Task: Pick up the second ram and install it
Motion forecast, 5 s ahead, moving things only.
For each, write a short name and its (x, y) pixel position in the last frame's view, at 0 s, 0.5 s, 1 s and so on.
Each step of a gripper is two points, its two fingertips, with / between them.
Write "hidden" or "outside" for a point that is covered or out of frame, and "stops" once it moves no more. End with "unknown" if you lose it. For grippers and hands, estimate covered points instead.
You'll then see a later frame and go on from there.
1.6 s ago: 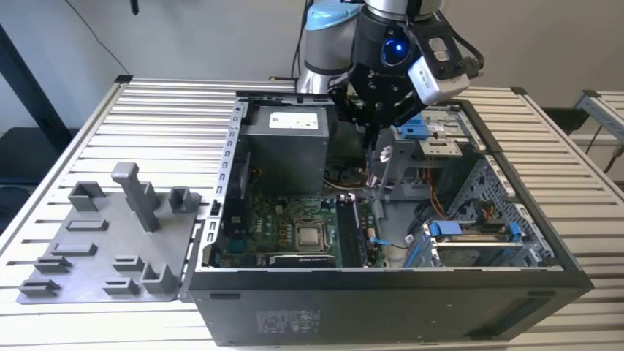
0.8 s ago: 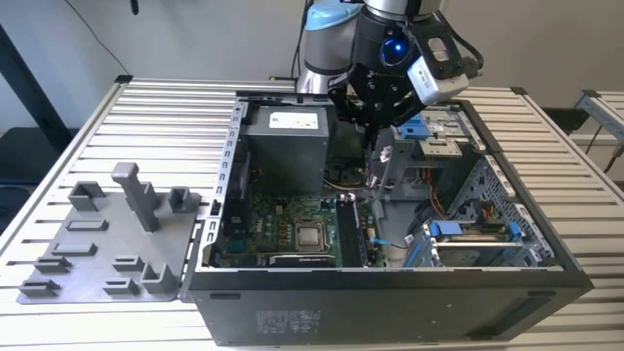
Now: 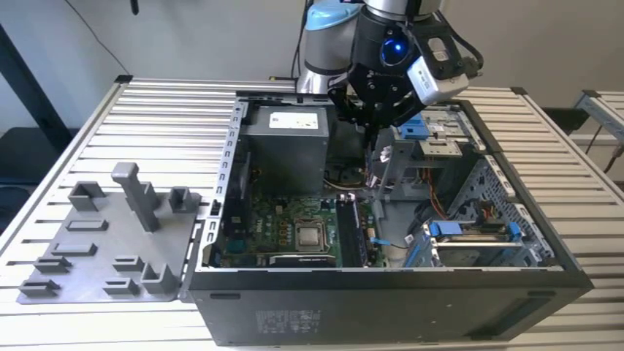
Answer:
RAM stick: (370, 164) (370, 167) (369, 170) (369, 174) (369, 179) (369, 180) (368, 183) (366, 188) (364, 193) (363, 197) (361, 201)
gripper: (370, 144)/(366, 144) (370, 145)/(366, 144) (370, 148)/(367, 148) (369, 152)/(366, 152) (368, 156)/(365, 156) (368, 156)/(365, 156) (367, 159)/(364, 159) (366, 163)/(363, 163) (364, 168)/(362, 168) (362, 173)/(359, 173) (361, 178)/(358, 178)

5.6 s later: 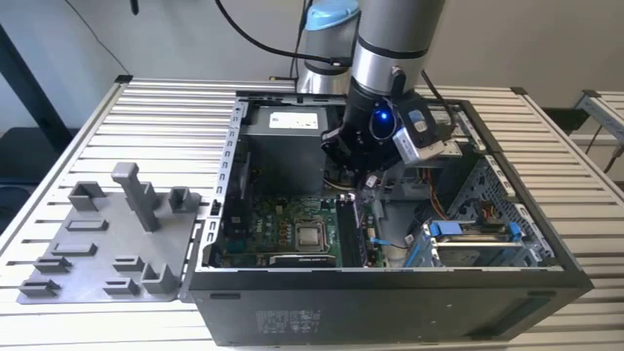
RAM stick: (359, 207) (356, 210) (353, 213) (352, 216) (351, 219) (350, 222) (349, 225) (348, 227) stops
gripper: (359, 183)/(357, 183) (357, 187)/(354, 187) (354, 191)/(352, 191) (353, 195)/(350, 194) (351, 198)/(349, 198) (350, 203)/(348, 203) (349, 207)/(346, 207) (348, 211)/(346, 211) (348, 216)/(345, 216) stops

